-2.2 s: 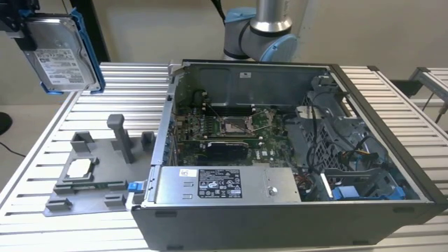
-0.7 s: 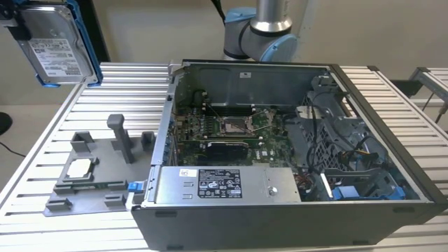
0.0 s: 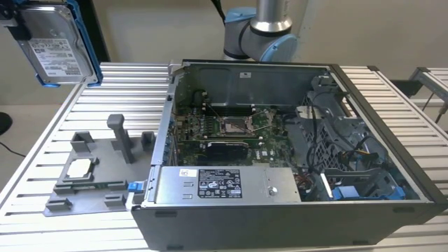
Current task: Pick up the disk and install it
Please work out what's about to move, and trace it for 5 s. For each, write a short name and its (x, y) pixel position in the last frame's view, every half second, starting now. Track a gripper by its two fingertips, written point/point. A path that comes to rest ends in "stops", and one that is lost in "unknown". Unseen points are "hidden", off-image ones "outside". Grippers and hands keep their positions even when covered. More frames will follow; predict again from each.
hard disk in blue caddy: (57, 45) (57, 45) (60, 45) (67, 45) (74, 46) (82, 46) (88, 47) (94, 48) (100, 49) (105, 51) (108, 52)
gripper: (28, 33)/(28, 33) (28, 33)/(28, 33) (31, 33)/(31, 33) (39, 34)/(39, 34) (48, 34)/(48, 34) (56, 35)/(56, 35) (63, 36)/(63, 36) (70, 37)/(70, 37) (77, 38)/(77, 38) (81, 39)/(81, 39) (83, 41)/(83, 41)

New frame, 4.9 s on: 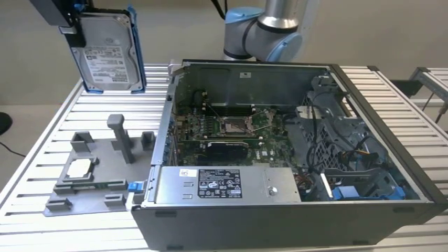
hard disk in blue caddy: (107, 52) (111, 53) (116, 54) (123, 55) (130, 55) (137, 56) (144, 56) (149, 56) (153, 56) (158, 57) (162, 57)
gripper: (82, 40)/(82, 40) (86, 42)/(86, 42) (91, 43)/(91, 43) (100, 43)/(100, 43) (110, 44)/(110, 44) (118, 44)/(118, 44) (123, 44)/(123, 44) (128, 44)/(128, 44) (133, 45)/(133, 45) (138, 45)/(138, 45) (142, 45)/(142, 45)

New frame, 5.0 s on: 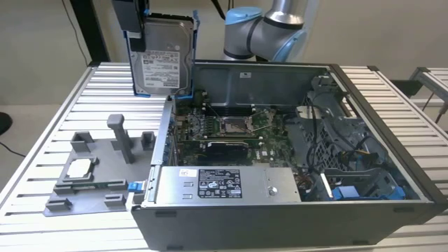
hard disk in blue caddy: (162, 57) (166, 57) (170, 57) (174, 57) (178, 57) (182, 57) (185, 57) (188, 57) (191, 57) (195, 57) (200, 58)
gripper: (142, 45)/(142, 45) (146, 45)/(146, 45) (150, 45)/(150, 45) (154, 45)/(154, 45) (158, 45)/(158, 45) (161, 45)/(161, 45) (165, 45)/(165, 45) (168, 45)/(168, 45) (171, 45)/(171, 45) (176, 45)/(176, 45) (182, 46)/(182, 46)

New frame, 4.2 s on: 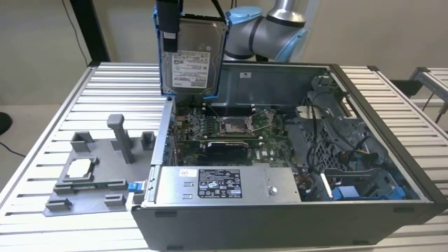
hard disk in blue caddy: (193, 57) (197, 58) (202, 59) (206, 60) (212, 62) (217, 64) (221, 68) (226, 71) (231, 75) (236, 79) (241, 82)
gripper: (172, 45)/(172, 45) (179, 45)/(179, 45) (183, 46)/(183, 46) (187, 48)/(187, 48) (193, 51)/(193, 51) (199, 54)/(199, 54) (202, 57)/(202, 57) (205, 61)/(205, 61) (210, 65)/(210, 65) (215, 69)/(215, 69) (219, 72)/(219, 72)

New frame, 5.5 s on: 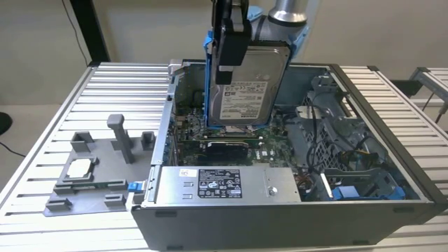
hard disk in blue caddy: (246, 86) (253, 89) (261, 91) (268, 94) (277, 96) (287, 98) (294, 101) (298, 104) (302, 108) stops
gripper: (225, 76)/(225, 76) (231, 79)/(231, 79) (238, 82)/(238, 82) (246, 85)/(246, 85) (256, 87)/(256, 87) (266, 89)/(266, 89) (271, 91)/(271, 91) (275, 96)/(275, 96) (277, 100)/(277, 100) (281, 103)/(281, 103) (281, 103)/(281, 103)

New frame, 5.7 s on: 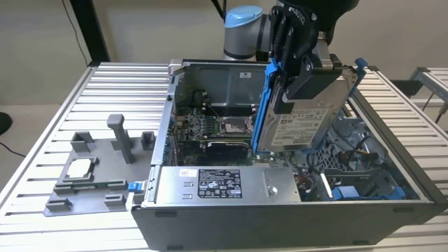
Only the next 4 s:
hard disk in blue caddy: (305, 110) (307, 111) (309, 113) (316, 115) (322, 118) (328, 120) (336, 123) (345, 127) (356, 130)
gripper: (281, 102)/(281, 102) (282, 103)/(282, 103) (285, 105)/(285, 105) (291, 107)/(291, 107) (297, 109)/(297, 109) (304, 112)/(304, 112) (310, 116)/(310, 116) (320, 120)/(320, 120) (331, 123)/(331, 123)

